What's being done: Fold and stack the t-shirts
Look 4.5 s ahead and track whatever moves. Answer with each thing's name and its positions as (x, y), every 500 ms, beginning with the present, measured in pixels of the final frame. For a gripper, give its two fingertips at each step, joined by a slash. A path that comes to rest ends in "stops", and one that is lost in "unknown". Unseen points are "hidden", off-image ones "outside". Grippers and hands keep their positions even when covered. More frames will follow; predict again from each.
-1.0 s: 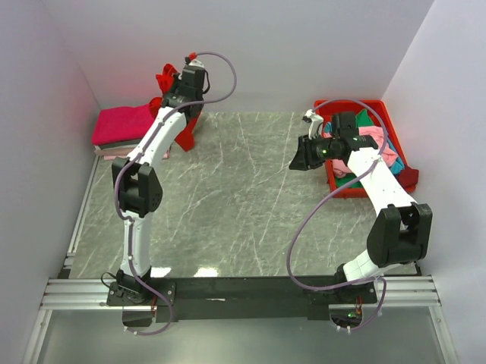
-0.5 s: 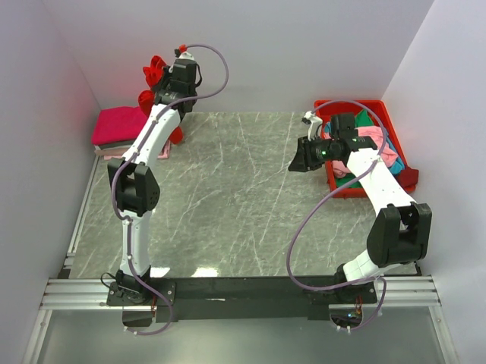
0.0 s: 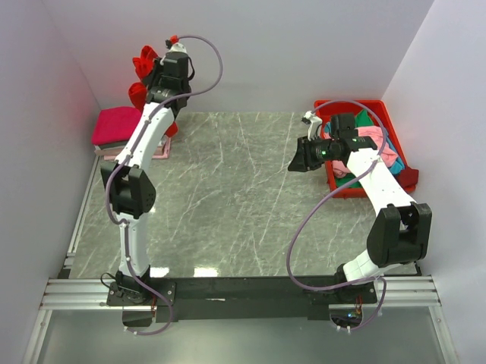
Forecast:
red t-shirt: (153, 95) (144, 90) (140, 89) (139, 95) (136, 102) (136, 106) (132, 113) (128, 119) stops
robot's left gripper: (146, 81)/(146, 81) (137, 76)/(137, 76) (129, 74)/(129, 74) (125, 77)/(125, 77) (119, 86)/(119, 86) (118, 87)/(118, 87) (111, 93)/(111, 93) (86, 100)/(111, 94) (103, 104)/(124, 94) (128, 166)/(151, 160)
robot's right gripper: (288, 169)/(292, 167) (288, 169)/(291, 167) (288, 169)/(291, 167) (287, 169)/(291, 167) (287, 169)/(290, 167) (286, 169)/(290, 168) (286, 169)/(290, 168) (286, 169)/(290, 168) (289, 171)/(295, 166) (318, 152)/(345, 148)

